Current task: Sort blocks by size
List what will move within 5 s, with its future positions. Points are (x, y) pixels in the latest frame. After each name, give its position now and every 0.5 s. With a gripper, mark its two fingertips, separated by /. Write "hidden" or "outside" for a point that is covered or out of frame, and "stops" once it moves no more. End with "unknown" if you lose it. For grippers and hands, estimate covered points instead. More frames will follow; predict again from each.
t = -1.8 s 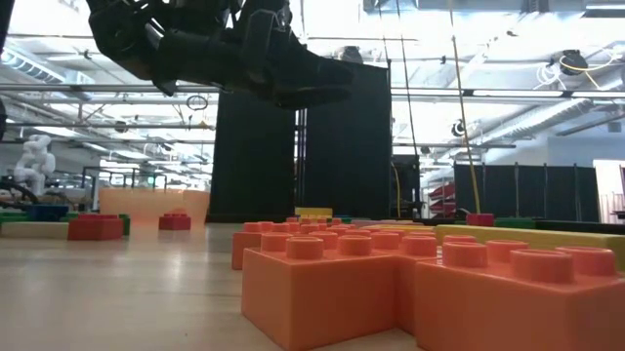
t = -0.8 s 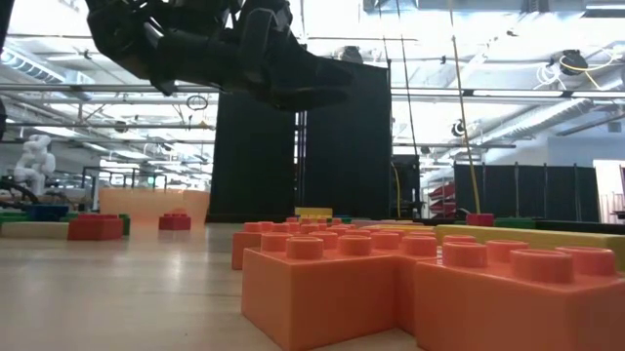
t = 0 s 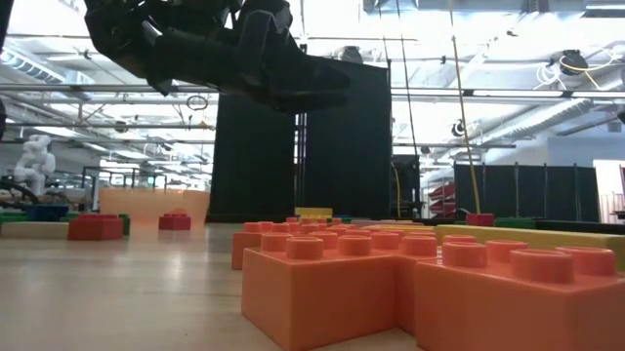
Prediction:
robot's right gripper: outside outside outside (606, 191)/(604, 189) outside outside (600, 233)/(596, 228) (545, 171)/(545, 174) (605, 39)/(583, 72) outside outside

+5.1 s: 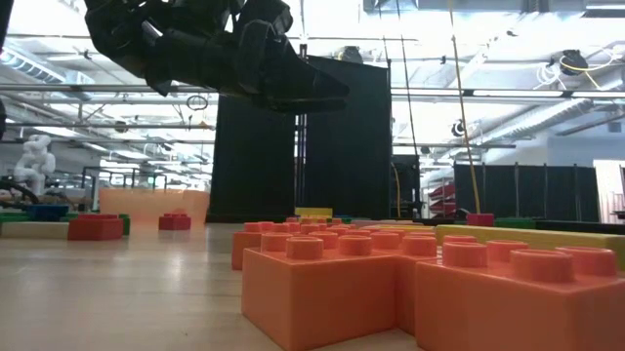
robot's left gripper: (346, 103)/(348, 92) (346, 103)/(348, 91) (346, 103)/(348, 91) (346, 103)/(348, 91) (346, 103)/(348, 91) (346, 103)/(348, 91) (346, 104)/(347, 93) (345, 108)/(346, 95) (344, 111)/(345, 99) (342, 117)/(343, 107) (340, 120)/(343, 111)

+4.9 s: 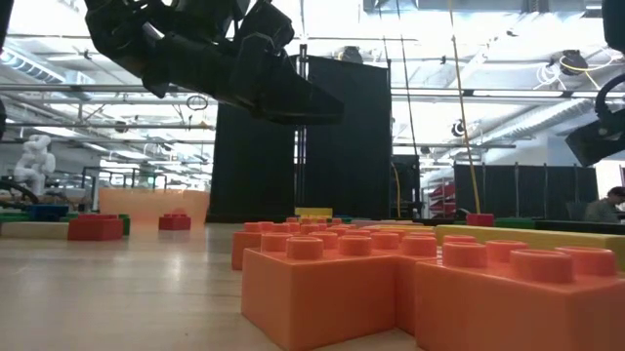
small yellow-orange block: hidden hidden (537, 216) (428, 178) (365, 135) (344, 86) (335, 66) stops
robot's left gripper: (341, 119)/(343, 109) (336, 126)/(341, 121) (334, 130)/(340, 128) (334, 130)/(340, 128) (338, 106)/(334, 120) (341, 70)/(346, 82) (342, 63)/(347, 71) (342, 66)/(344, 69) (340, 67)/(345, 73) (342, 46)/(348, 58) (343, 51)/(346, 60)
robot's right gripper: outside outside (551, 238)/(548, 239) (430, 205)/(433, 211) (352, 139)/(356, 151) (324, 54)/(325, 78) (321, 43)/(322, 68) (321, 44)/(322, 68) (321, 53)/(323, 77) (320, 61)/(323, 83) (321, 53)/(322, 77)

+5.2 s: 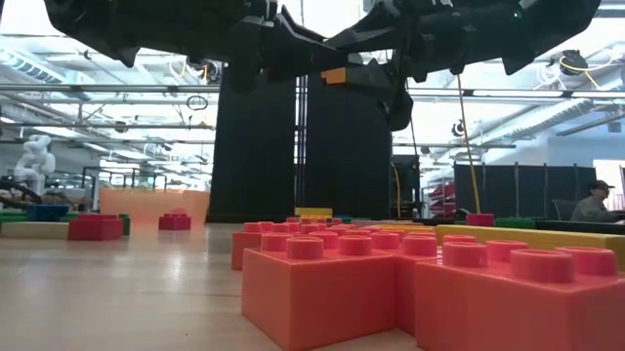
small yellow-orange block: (334, 68) (331, 66) (299, 82) (268, 105) (228, 137) (192, 160) (171, 169) (173, 175) hidden hidden hidden
robot's left gripper: (343, 53)/(346, 61) (336, 58)/(341, 66) (302, 90)/(306, 96) (277, 110)/(280, 116) (223, 144)/(228, 148) (187, 164)/(196, 166) (170, 172)/(179, 175) (168, 172)/(180, 175) (173, 171)/(185, 174) (191, 149)/(203, 151) (220, 129)/(225, 126)
robot's right gripper: (320, 48)/(322, 74) (319, 27)/(320, 66) (335, 17)/(337, 49) (344, 35)/(350, 60) (352, 38)/(360, 58) (355, 65)/(366, 81) (355, 64)/(365, 81) (355, 64)/(366, 81) (358, 77)/(368, 89) (357, 84)/(364, 97) (352, 134)/(357, 143)

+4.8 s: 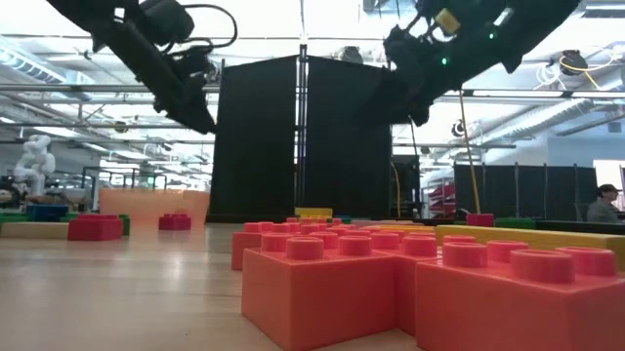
small yellow-orange block: (394, 228) (394, 228) (394, 228) (394, 228) (392, 227) (391, 226) (367, 203) (302, 130) (273, 77) stops
robot's left gripper: (207, 133)/(216, 132) (240, 119)/(240, 114) (241, 118)/(235, 109) (254, 89)/(244, 75) (270, 103)/(263, 91) (271, 109)/(264, 98) (271, 109)/(262, 101) (264, 93)/(240, 109) (263, 64)/(238, 88) (265, 54)/(243, 78) (276, 70)/(256, 93)
robot's right gripper: (351, 117)/(359, 126) (363, 157)/(368, 171) (401, 177)/(407, 192) (399, 207)/(404, 210) (398, 224)/(406, 224) (389, 240)/(400, 238) (369, 204)/(375, 205) (302, 127)/(308, 139) (274, 68)/(275, 90) (271, 62)/(272, 84) (270, 70)/(273, 90)

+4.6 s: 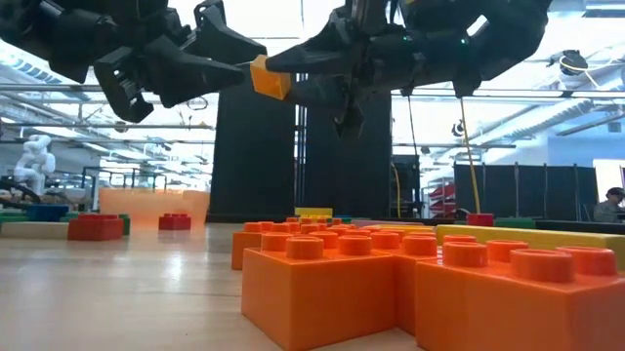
small yellow-orange block: (271, 77) (272, 82) (273, 86) (270, 92) (251, 103) (232, 115) (210, 132) (179, 173) hidden hidden hidden
robot's left gripper: (266, 53)/(245, 76) (283, 72)/(263, 96) (289, 74)/(272, 95) (285, 83)/(278, 93) (287, 92)/(284, 99) (258, 101)/(260, 105) (201, 137)/(206, 140) (177, 172)/(183, 174) (174, 179)/(185, 182) (190, 180)/(202, 182) (190, 183)/(191, 179)
robot's right gripper: (271, 68)/(273, 89) (270, 70)/(273, 90) (273, 83)/(275, 102) (272, 81)/(275, 100) (278, 65)/(283, 96) (334, 26)/(341, 59) (336, 29)/(344, 61) (335, 32)/(344, 61) stops

